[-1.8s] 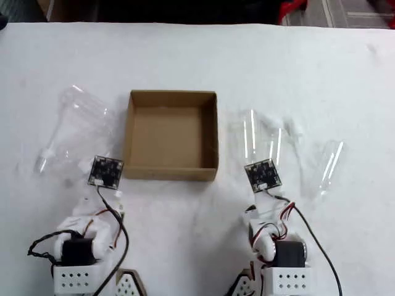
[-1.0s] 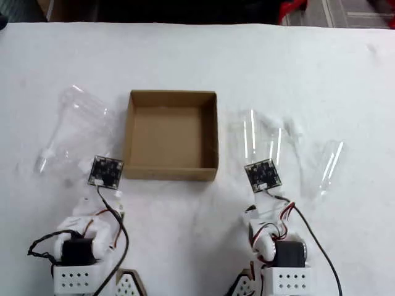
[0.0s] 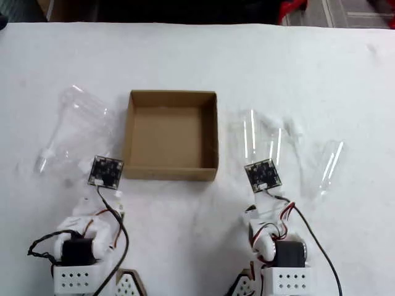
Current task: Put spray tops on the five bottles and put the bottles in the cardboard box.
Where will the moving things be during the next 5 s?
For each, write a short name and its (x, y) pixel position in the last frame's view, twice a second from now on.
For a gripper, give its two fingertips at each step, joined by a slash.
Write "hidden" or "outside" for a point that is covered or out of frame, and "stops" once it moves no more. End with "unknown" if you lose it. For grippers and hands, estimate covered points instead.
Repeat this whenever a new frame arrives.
left gripper: (104, 180)/(108, 181) (104, 180)/(108, 181) (104, 180)/(108, 181) (104, 180)/(108, 181) (104, 180)/(108, 181) (104, 180)/(108, 181) (103, 176)/(108, 177) (92, 158)/(96, 158) (78, 153)/(83, 153) (80, 161)/(85, 162) (73, 166)/(77, 169)

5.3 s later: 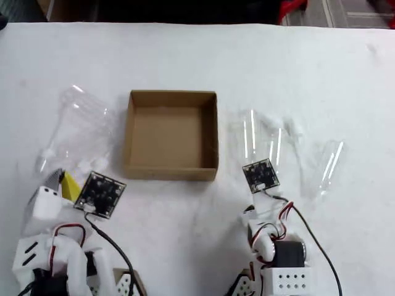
left gripper: (61, 168)/(65, 171) (89, 151)/(94, 153) (115, 143)/(120, 145) (118, 147)/(122, 149) (118, 146)/(123, 148) stops
right gripper: (258, 187)/(262, 186) (258, 187)/(262, 186) (258, 187)/(262, 186) (257, 183)/(261, 182) (273, 166)/(278, 165) (326, 150)/(332, 149) (363, 126)/(374, 129) (372, 112)/(390, 120) (356, 128)/(381, 138) (344, 135)/(370, 144) (332, 140)/(358, 146)

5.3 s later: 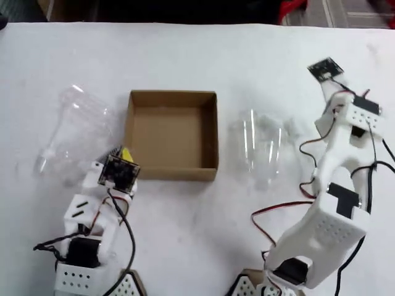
clear plastic bottle: hidden hidden (323, 176) hidden hidden hidden hidden (317, 173) (315, 171) (319, 168) (289, 151)
left gripper: (120, 146)/(125, 147) (120, 146)/(125, 147) (120, 146)/(125, 147) (120, 146)/(125, 147) (120, 146)/(125, 147) (121, 146)/(126, 148) (121, 146)/(126, 148) (121, 146)/(126, 148) (121, 146)/(126, 148) (121, 146)/(126, 148) (124, 151)/(139, 154)
right gripper: (325, 143)/(351, 148) (342, 168)/(365, 160) (346, 182)/(367, 166) (329, 177)/(351, 162) (315, 174)/(338, 159) (315, 176)/(337, 160) (316, 178)/(337, 161) (316, 179)/(336, 162) (315, 178)/(331, 163) (318, 176)/(333, 160) (280, 152)/(299, 138)

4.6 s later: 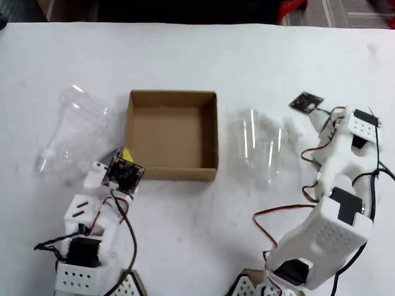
clear plastic bottle: (320, 168) (281, 147) (243, 127) (189, 133) (167, 147) (163, 140) (171, 120) (162, 107) (154, 104) (155, 105) (156, 106)
left gripper: (122, 146)/(126, 148) (124, 152)/(143, 156) (127, 158)/(160, 163) (143, 164)/(181, 175) (135, 157)/(171, 168) (115, 151)/(151, 156) (87, 147)/(125, 141) (52, 152)/(86, 133) (43, 155)/(74, 132) (48, 153)/(80, 132) (50, 153)/(82, 131)
right gripper: (319, 175)/(334, 160) (270, 146)/(290, 132) (222, 117)/(247, 105) (163, 116)/(190, 107) (144, 134)/(168, 122) (141, 126)/(165, 116) (148, 101)/(173, 95) (142, 91)/(166, 86) (137, 93)/(160, 86) (139, 96)/(161, 89) (140, 101)/(162, 92)

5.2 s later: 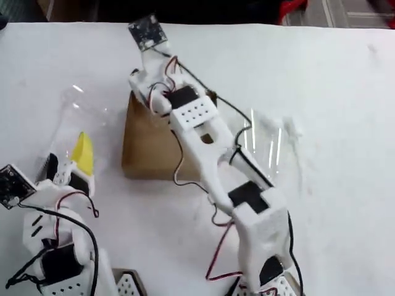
clear plastic bottle: (157, 107) (156, 109) (156, 110) (155, 112) (150, 122) (154, 116) (167, 91) (169, 87) (165, 98) (150, 147) (160, 159)
left gripper: (51, 153)/(83, 131) (50, 153)/(83, 131) (50, 152)/(84, 131) (50, 152)/(84, 131) (50, 152)/(84, 131) (50, 152)/(84, 131) (53, 150)/(87, 132) (58, 148)/(94, 131) (59, 148)/(95, 130) (73, 146)/(109, 133) (95, 150)/(132, 145)
right gripper: (141, 102)/(163, 94) (143, 109)/(163, 97) (144, 115)/(163, 101) (146, 121)/(162, 105) (144, 131)/(159, 115) (146, 125)/(163, 109) (155, 101)/(178, 91) (157, 103)/(182, 94) (154, 121)/(180, 113) (145, 173)/(168, 153) (153, 182)/(175, 159)

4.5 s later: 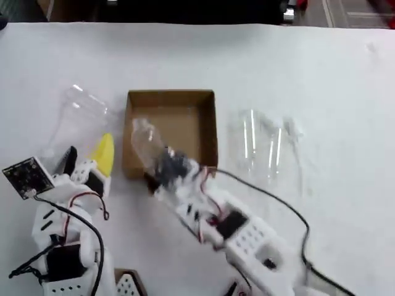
clear plastic bottle: (150, 147) (160, 159) (169, 170) (168, 186) (155, 207) (152, 207) (150, 208) (139, 209) (138, 208) (140, 204) (141, 197)
left gripper: (73, 146)/(109, 133) (95, 150)/(132, 145) (115, 155)/(152, 156) (123, 162)/(157, 165) (127, 161)/(162, 167) (114, 157)/(150, 160) (101, 153)/(138, 152) (90, 150)/(127, 146) (88, 150)/(125, 146) (87, 150)/(124, 146) (81, 149)/(118, 144)
right gripper: (145, 173)/(168, 153) (153, 182)/(175, 159) (159, 190)/(182, 165) (159, 200)/(182, 173) (153, 208)/(170, 180) (154, 219)/(173, 193) (156, 230)/(175, 206) (149, 237)/(168, 216) (147, 236)/(165, 214) (152, 230)/(171, 209) (155, 221)/(175, 201)

